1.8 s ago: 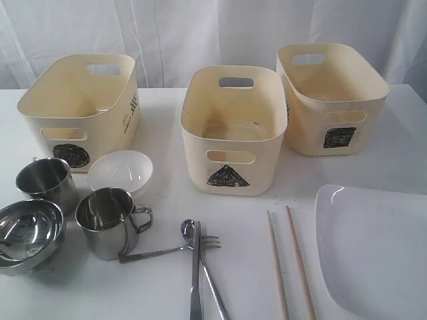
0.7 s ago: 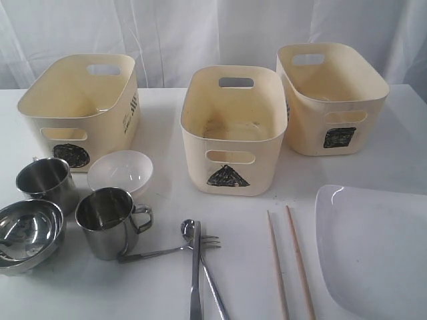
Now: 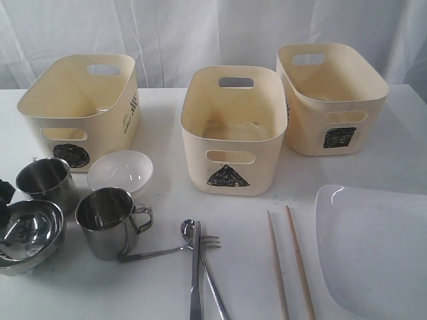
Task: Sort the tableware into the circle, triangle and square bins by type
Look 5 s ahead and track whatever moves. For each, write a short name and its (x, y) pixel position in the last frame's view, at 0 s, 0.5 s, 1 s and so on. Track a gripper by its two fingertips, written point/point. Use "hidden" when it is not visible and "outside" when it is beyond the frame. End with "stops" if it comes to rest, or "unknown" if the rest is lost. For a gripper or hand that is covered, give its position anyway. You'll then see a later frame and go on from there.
steel bowl: (27, 237) (27, 237) (28, 237) (24, 233) (19, 158) (29, 105) (48, 95) (68, 85) (75, 98) (79, 117) (79, 121)
robot's left gripper: outside/(9, 216) outside/(16, 231) outside/(16, 242) outside/(0, 237) outside outside/(7, 59) (31, 70)/(40, 70) (47, 80)/(56, 80) (42, 82)/(67, 80) outside/(8, 51) outside/(0, 134)

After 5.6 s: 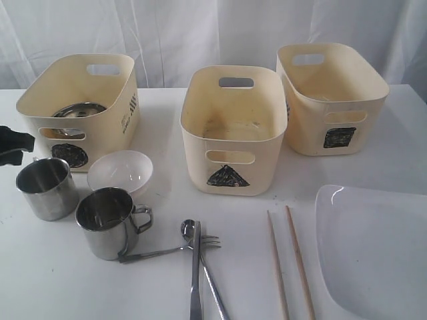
steel mug: (47, 189) (47, 189) (43, 183) (28, 95) (45, 72) (77, 102) (78, 111) stops
robot's left gripper: outside/(24, 152) (13, 178)/(43, 174) (24, 171)/(32, 170) outside (28, 52)/(36, 52) (50, 78)/(69, 80) (21, 48)/(41, 48) outside/(27, 109) (53, 174)/(87, 174) (63, 188)/(95, 190) (81, 198)/(111, 203)

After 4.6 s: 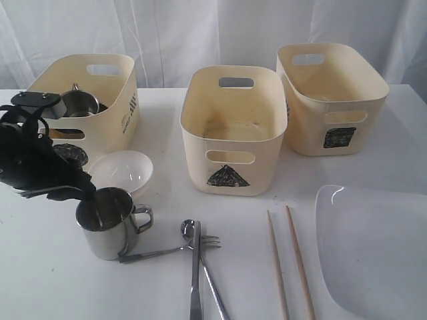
steel mug: (111, 223) (111, 223) (111, 223) (83, 151) (49, 61) (57, 57) (75, 75) (78, 91) (83, 105) (87, 105) (87, 105)
robot's left gripper: (67, 188)/(99, 190) (80, 200)/(111, 205) (85, 206)/(107, 211) (89, 178)/(94, 179) (23, 32)/(30, 35) (37, 38)/(43, 40) (58, 63)/(63, 64) (51, 74)/(75, 78) (11, 38)/(46, 42) (35, 133)/(69, 134) (48, 154)/(88, 148)

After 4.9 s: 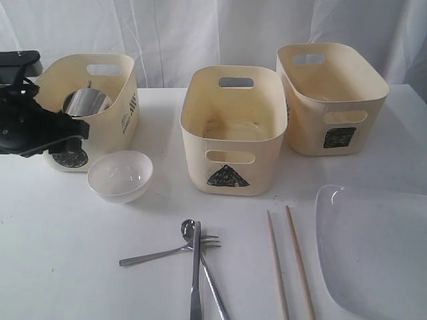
small white bowl: (120, 176) (120, 176) (120, 176) (114, 179) (104, 185) (81, 95) (79, 74) (78, 53) (79, 66) (81, 79) (81, 81)
robot's left gripper: (43, 145)/(84, 140) (63, 168)/(100, 160) (75, 179)/(110, 169) (85, 188)/(105, 182) (83, 184)/(90, 182) (55, 84)/(64, 83) (39, 27)/(47, 27) (58, 49)/(64, 49) (56, 59)/(70, 58) (71, 29)/(96, 29) (83, 139)/(110, 143)

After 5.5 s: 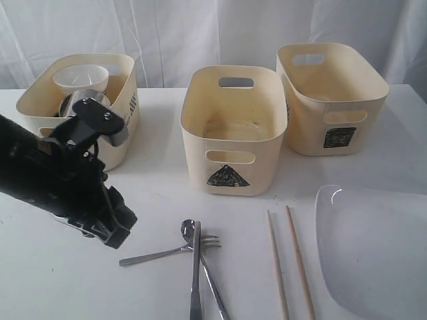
robot's left gripper: (117, 205)/(140, 221) (148, 226)/(165, 245) (180, 220)/(203, 226) (185, 225)/(210, 229) (162, 163)/(180, 172) (24, 171)/(37, 193) outside outside outside outside outside/(0, 302)

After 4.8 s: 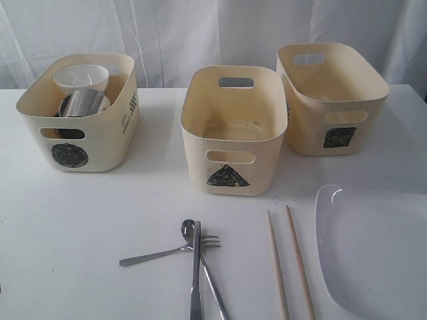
robot's left gripper: outside (2, 291)/(5, 294) outside (1, 289)/(3, 292) stops
robot's right gripper: outside outside outside outside outside outside outside outside (291, 219)/(320, 216) (255, 219)/(283, 213) (258, 233)/(286, 225)

